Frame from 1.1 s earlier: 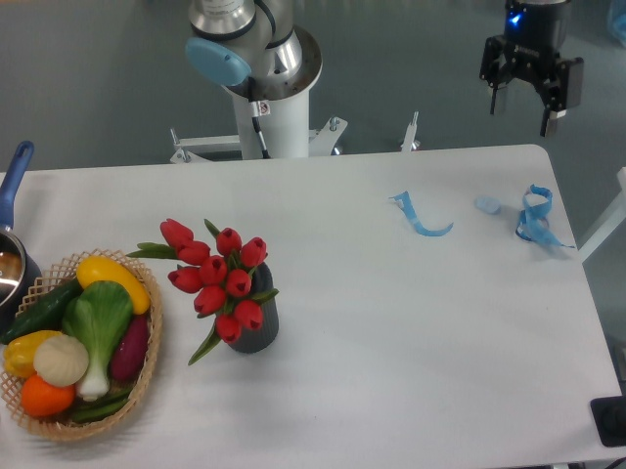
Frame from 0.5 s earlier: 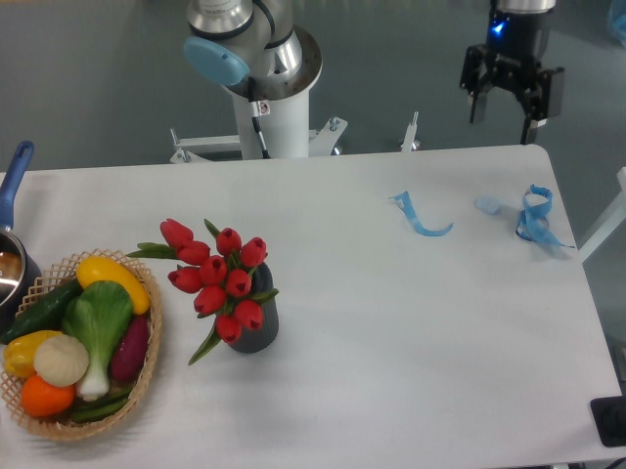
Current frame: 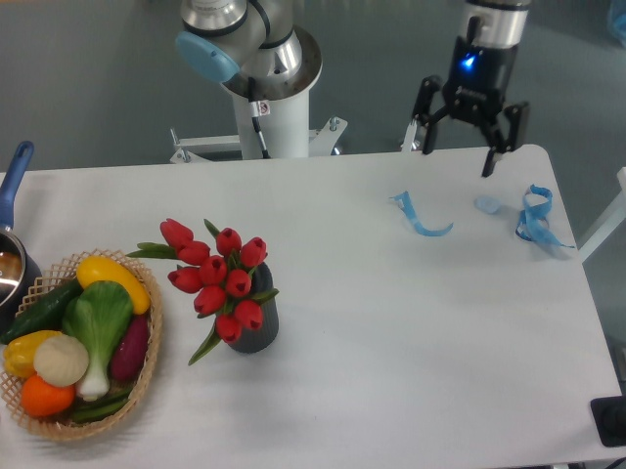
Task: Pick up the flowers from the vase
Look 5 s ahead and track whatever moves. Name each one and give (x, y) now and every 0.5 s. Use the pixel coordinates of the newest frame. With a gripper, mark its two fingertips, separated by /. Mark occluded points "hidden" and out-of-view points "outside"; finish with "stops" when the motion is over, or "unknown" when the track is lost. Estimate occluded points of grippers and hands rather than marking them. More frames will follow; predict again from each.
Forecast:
red tulip bouquet: (215, 278) (215, 278) (215, 278) (215, 278) (215, 278) (216, 279) (217, 281) (227, 279) (228, 261) (211, 221) (219, 184)
black two-finger gripper: (426, 153)/(485, 176) (367, 195)/(426, 224) (304, 216)/(357, 254) (267, 229)/(317, 271) (238, 240)/(285, 284) (228, 251)/(266, 287) (233, 263)/(256, 284) (244, 266)/(259, 280) (242, 246)/(258, 261) (228, 210)/(246, 225) (234, 173)/(252, 188)

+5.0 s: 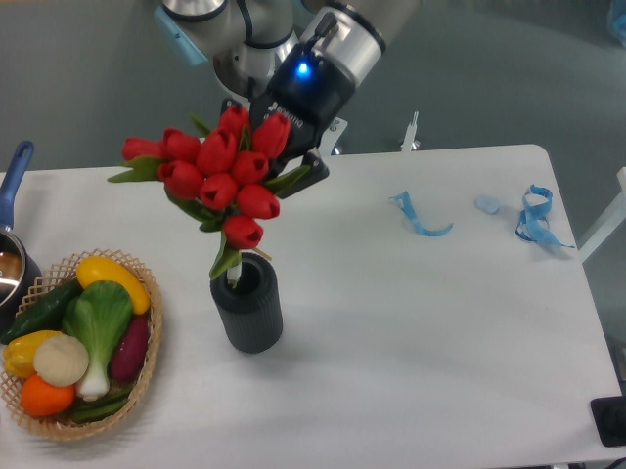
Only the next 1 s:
red tulip bouquet: (219, 184) (358, 200) (467, 212)
black two-finger gripper: (234, 173)/(252, 188) (361, 193)/(382, 202) (460, 208)/(483, 214)

